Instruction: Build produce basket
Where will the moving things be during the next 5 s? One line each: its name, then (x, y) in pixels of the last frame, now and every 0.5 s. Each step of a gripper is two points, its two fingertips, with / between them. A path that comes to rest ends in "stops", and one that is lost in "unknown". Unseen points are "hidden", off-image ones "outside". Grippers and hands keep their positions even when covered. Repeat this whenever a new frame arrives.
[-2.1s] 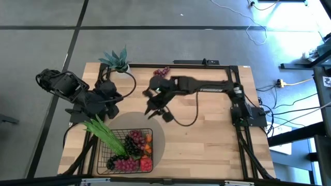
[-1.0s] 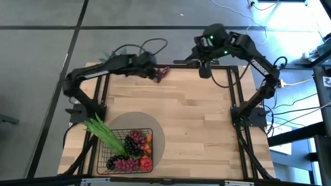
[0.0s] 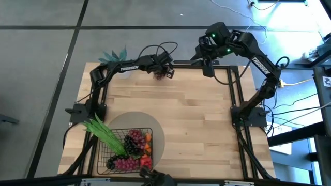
robot's left gripper: (163, 70)/(165, 71) (156, 73)/(158, 75) (156, 75)/(157, 76) (157, 73)/(159, 75) (155, 73)/(157, 74) (158, 77)/(160, 78) stops

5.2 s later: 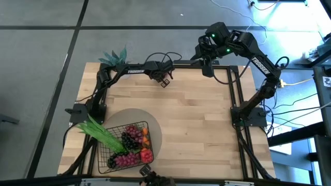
red grape bunch: (162, 74) (163, 75) (159, 79) (148, 93) (136, 116) (130, 136) (125, 147) stops
robot's left gripper: (158, 75)/(159, 76) (158, 77)/(158, 77) (158, 77)/(158, 77) (146, 82)/(146, 82) (133, 112)/(133, 112) (121, 137)/(121, 137) (117, 143)/(117, 143) (117, 140)/(117, 140) (115, 140)/(116, 143) (118, 121)/(118, 121) (118, 106)/(118, 106)
robot's right gripper: (191, 64)/(191, 61) (191, 64)/(191, 61) (191, 64)/(191, 61) (191, 64)/(191, 61) (191, 65)/(190, 61) (191, 64)/(190, 61) (191, 64)/(190, 61) (191, 64)/(190, 61) (191, 64)/(191, 60) (202, 72)/(202, 72) (216, 88)/(216, 88)

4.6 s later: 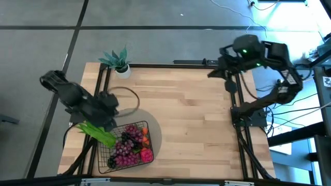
robot's left gripper: (119, 114)/(119, 114) (119, 109)/(119, 109) (117, 117)/(117, 117) (114, 113)/(114, 113) (118, 111)/(118, 111) (125, 107)/(125, 107) (128, 103)/(128, 103) stops
robot's right gripper: (207, 76)/(207, 76) (217, 90)/(217, 90) (221, 98)/(221, 98) (222, 99)/(222, 99) (219, 102)/(219, 102) (212, 104)/(212, 104) (207, 102)/(207, 102) stops

